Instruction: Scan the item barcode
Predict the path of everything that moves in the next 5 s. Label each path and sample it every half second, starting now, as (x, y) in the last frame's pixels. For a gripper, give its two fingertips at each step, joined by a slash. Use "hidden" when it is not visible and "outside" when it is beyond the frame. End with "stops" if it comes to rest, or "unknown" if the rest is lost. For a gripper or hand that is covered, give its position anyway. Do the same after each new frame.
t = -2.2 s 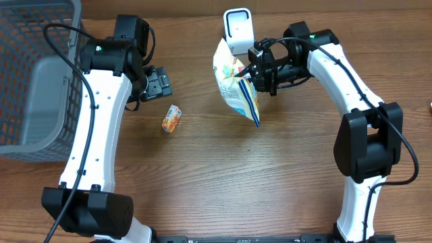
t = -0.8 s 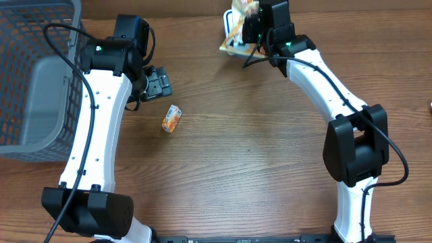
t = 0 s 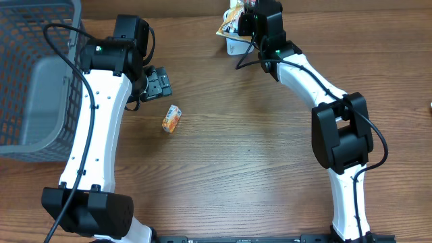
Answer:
yellow and blue snack bag: (238, 18) (256, 21) (311, 33) (415, 68) (428, 77) stops
robot's left gripper: (125, 103)/(162, 92) (126, 103)/(162, 92) (125, 103)/(162, 92) (125, 103)/(162, 92) (126, 103)/(162, 92) (125, 103)/(162, 92) (126, 103)/(162, 92) (125, 103)/(162, 92) (125, 102)/(161, 91) (113, 93)/(150, 84) (140, 107)/(174, 97)
robot's right gripper: (247, 9)/(247, 9) (248, 12)/(248, 12) (338, 9)/(338, 9) outside outside outside outside (419, 35)/(424, 53) (315, 40)/(329, 61) (287, 53)/(310, 67) (290, 54)/(314, 67)

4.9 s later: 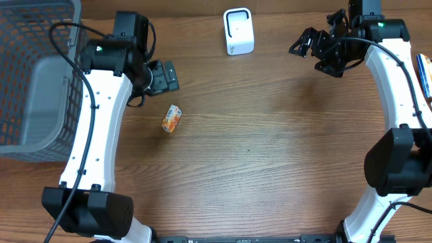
small orange packet: (171, 119) (171, 119) (173, 119) (184, 119) (196, 116) (202, 116) (205, 116) (204, 116) (200, 114) (205, 111) (213, 110)
robot's left gripper: (138, 96)/(173, 85) (153, 118)/(181, 113) (164, 119)/(185, 116) (184, 117)/(184, 117) (198, 105)/(198, 105) (206, 114)/(221, 108) (187, 115)/(192, 113) (197, 121)/(197, 121) (186, 119)/(186, 119) (197, 115)/(197, 115) (230, 113)/(230, 113)

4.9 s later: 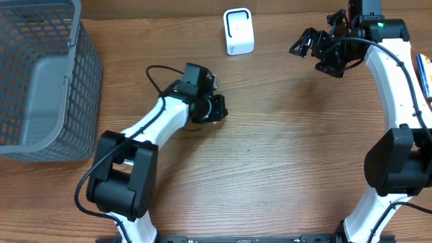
robot's left gripper: (225, 113)/(225, 113) (206, 102)/(212, 101) (154, 93)/(185, 84) stops
robot's right gripper: (290, 54)/(314, 67) (290, 54)/(314, 67) (289, 47)/(313, 60) (244, 81)/(263, 82) (202, 111)/(214, 105) (202, 118)/(212, 112) (205, 121)/(215, 115) (211, 118)/(217, 115) (228, 107)/(238, 103) (230, 105)/(241, 98) (233, 104)/(242, 96)

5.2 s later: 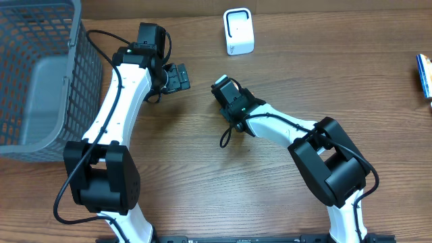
small orange packet: hidden hidden (239, 53) (238, 38) (237, 23) (239, 14) (289, 6) hidden hidden hidden hidden
robot's right gripper: (236, 106)/(243, 99) (244, 102)/(244, 102) (242, 59)/(242, 59) (240, 2)/(240, 2) (237, 24)/(237, 24) (241, 22)/(241, 22) (282, 8)/(282, 8) (415, 36)/(415, 36) outside outside outside

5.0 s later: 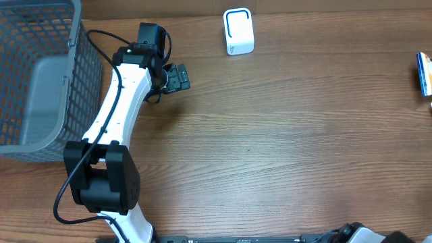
robot's right gripper: outside (339, 124)/(362, 145) (319, 148)/(349, 169) (322, 138)/(352, 157) (307, 137)/(334, 140) (301, 152)/(330, 137) (307, 150)/(339, 135) (308, 145)/(342, 132) (317, 141)/(352, 134) (329, 136)/(366, 136) (328, 138)/(368, 135)

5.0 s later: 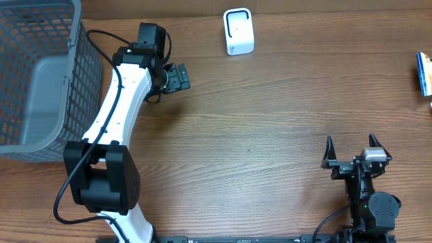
robot's left gripper: (153, 93)/(184, 84) (153, 93)/(184, 84) (153, 93)/(184, 84) (153, 93)/(184, 84) (153, 93)/(184, 84) (153, 93)/(184, 84) (153, 93)/(183, 84) (139, 93)/(173, 84) (130, 121)/(167, 122) (130, 147)/(166, 148) (127, 140)/(165, 142)

